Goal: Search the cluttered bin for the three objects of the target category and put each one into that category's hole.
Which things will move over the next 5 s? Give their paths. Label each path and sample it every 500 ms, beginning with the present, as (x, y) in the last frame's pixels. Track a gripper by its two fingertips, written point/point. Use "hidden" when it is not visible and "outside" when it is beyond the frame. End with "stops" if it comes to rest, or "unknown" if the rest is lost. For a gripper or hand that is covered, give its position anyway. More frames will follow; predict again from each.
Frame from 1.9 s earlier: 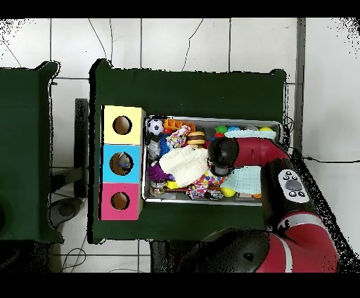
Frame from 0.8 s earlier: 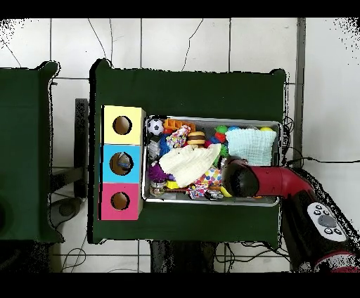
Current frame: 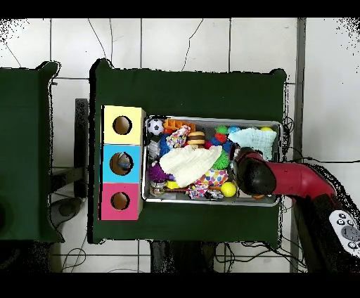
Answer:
gripper: (239, 145)/(250, 147) (247, 143)/(252, 143) (249, 143)/(249, 143) (243, 148)/(246, 148) (237, 150)/(248, 151) (237, 150)/(248, 152) (236, 150)/(247, 151) (235, 149)/(246, 150) (232, 147)/(243, 149) (241, 148)/(252, 149) (247, 150)/(258, 152)

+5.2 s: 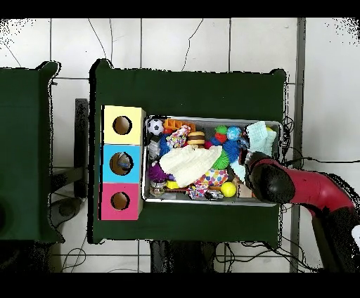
gripper: (247, 149)/(258, 152) (245, 149)/(255, 152) (235, 153)/(245, 155) (229, 156)/(238, 158) (228, 157)/(237, 159) (230, 156)/(240, 158) (232, 155)/(241, 157) (232, 156)/(242, 158) (239, 159)/(248, 161) (252, 166)/(262, 169) (253, 164)/(263, 166)

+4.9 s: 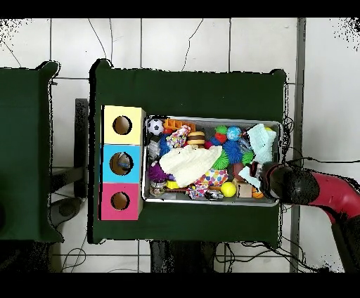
gripper: (253, 165)/(263, 167) (252, 164)/(262, 166) (252, 165)/(262, 167) (251, 163)/(261, 165) (259, 164)/(269, 166) (264, 181)/(275, 183) (256, 189)/(267, 190) (249, 189)/(260, 190) (243, 188)/(254, 189) (234, 188)/(245, 189) (232, 189)/(242, 189)

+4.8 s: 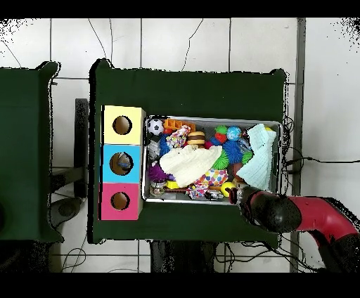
gripper: (232, 189)/(243, 189) (233, 190)/(244, 190) (232, 185)/(243, 185) (233, 167)/(243, 167) (234, 156)/(244, 157) (232, 152)/(242, 153) (229, 155)/(238, 156) (230, 155)/(239, 157) (234, 154)/(243, 155) (238, 155)/(248, 156) (237, 159)/(248, 160)

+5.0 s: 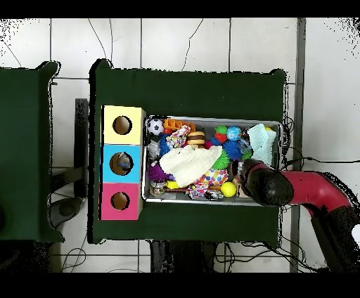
gripper: (236, 160)/(247, 160) (234, 161)/(245, 161) (237, 165)/(248, 165) (240, 167)/(251, 168) (247, 169)/(258, 170) (251, 171)/(262, 173) (250, 171)/(261, 173) (241, 165)/(251, 166) (240, 154)/(250, 155) (243, 149)/(253, 150) (242, 149)/(252, 151)

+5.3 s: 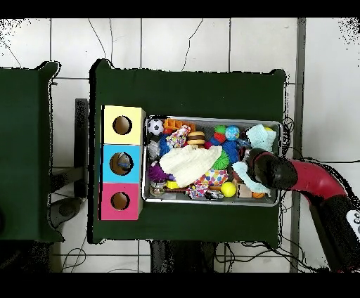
gripper: (242, 149)/(252, 151) (243, 149)/(252, 151) (240, 149)/(250, 151) (242, 144)/(252, 146) (241, 136)/(252, 137) (242, 135)/(252, 136) (240, 137)/(250, 138) (233, 139)/(244, 140) (228, 140)/(238, 141) stops

